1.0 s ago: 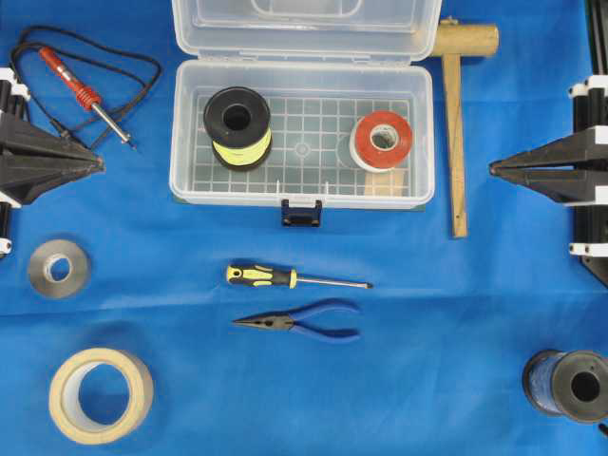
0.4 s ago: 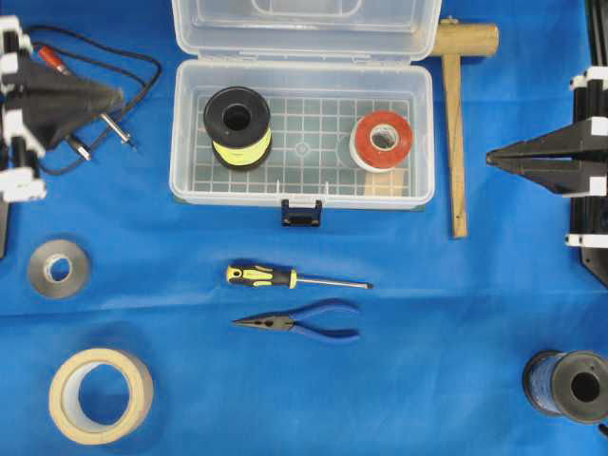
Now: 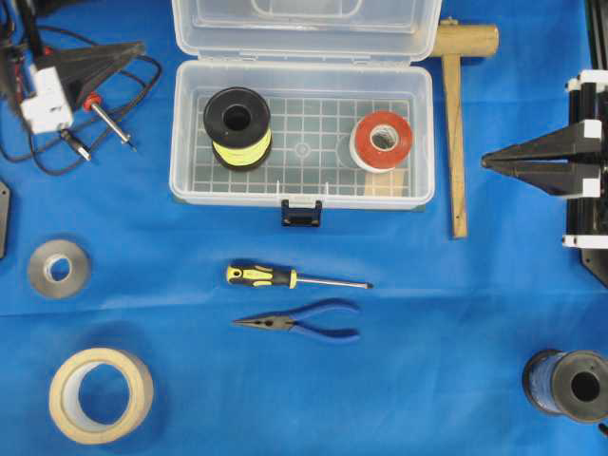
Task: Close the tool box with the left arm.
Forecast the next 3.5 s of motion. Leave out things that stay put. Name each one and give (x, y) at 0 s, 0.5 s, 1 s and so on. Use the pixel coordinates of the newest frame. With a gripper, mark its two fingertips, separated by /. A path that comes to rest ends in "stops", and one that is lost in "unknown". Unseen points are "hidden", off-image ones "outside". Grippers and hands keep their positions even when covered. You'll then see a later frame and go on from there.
clear plastic tool box lid: (306, 21) (306, 21) (306, 21) (307, 20) (311, 19) (312, 71) (308, 98) (304, 113)
robot's left gripper: outside/(146, 47) outside outside outside outside/(280, 15) (258, 94)/(266, 164) (244, 176)/(240, 253) (152, 126)/(144, 209)
robot's right gripper: (530, 143)/(529, 130) (523, 146)/(523, 133) (512, 152)/(512, 139) (511, 153)/(510, 140) (511, 153)/(510, 140) (511, 153)/(510, 141) (512, 152)/(512, 140) (518, 150)/(518, 137)

